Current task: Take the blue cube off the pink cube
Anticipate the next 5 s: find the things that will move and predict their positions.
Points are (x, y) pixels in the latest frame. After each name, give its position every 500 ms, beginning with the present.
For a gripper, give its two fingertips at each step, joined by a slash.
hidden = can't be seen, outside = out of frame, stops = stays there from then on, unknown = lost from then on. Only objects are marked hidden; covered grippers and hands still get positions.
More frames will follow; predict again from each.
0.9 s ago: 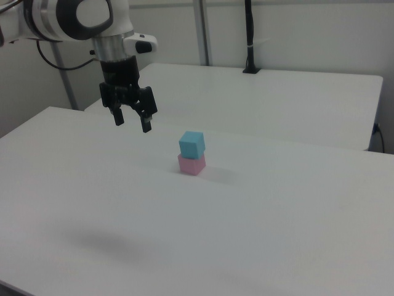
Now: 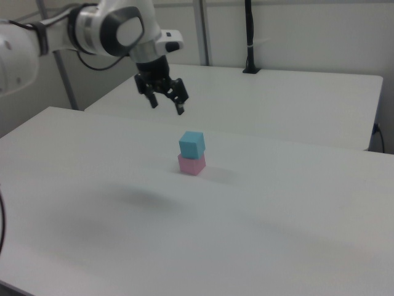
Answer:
blue cube: (192, 145) (192, 145) (192, 145) (192, 145) (191, 144) (189, 141) (186, 138) (166, 145) (121, 166) (75, 187) (73, 194)
gripper: (181, 114)/(157, 108) (204, 122)/(182, 117) (199, 136)/(177, 132) (201, 141)/(181, 139) (198, 135)/(176, 134) (203, 131)/(181, 130) (201, 148)/(181, 147) (172, 137)/(157, 137) (101, 171)/(86, 169) (83, 191)/(68, 190) (84, 205)/(70, 202)

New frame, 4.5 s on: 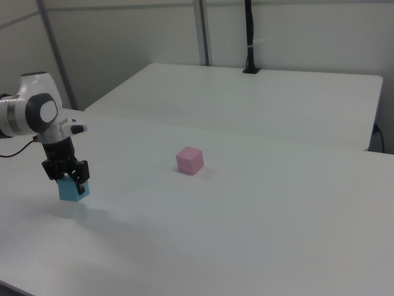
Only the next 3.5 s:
blue cube: (73, 187) (73, 194) (72, 200) (72, 206) stops
gripper: (83, 192)/(68, 191) (84, 205)/(69, 203) (88, 193)/(65, 190) (136, 134)/(112, 130) (149, 132)/(124, 128) (152, 132)/(125, 129) stops

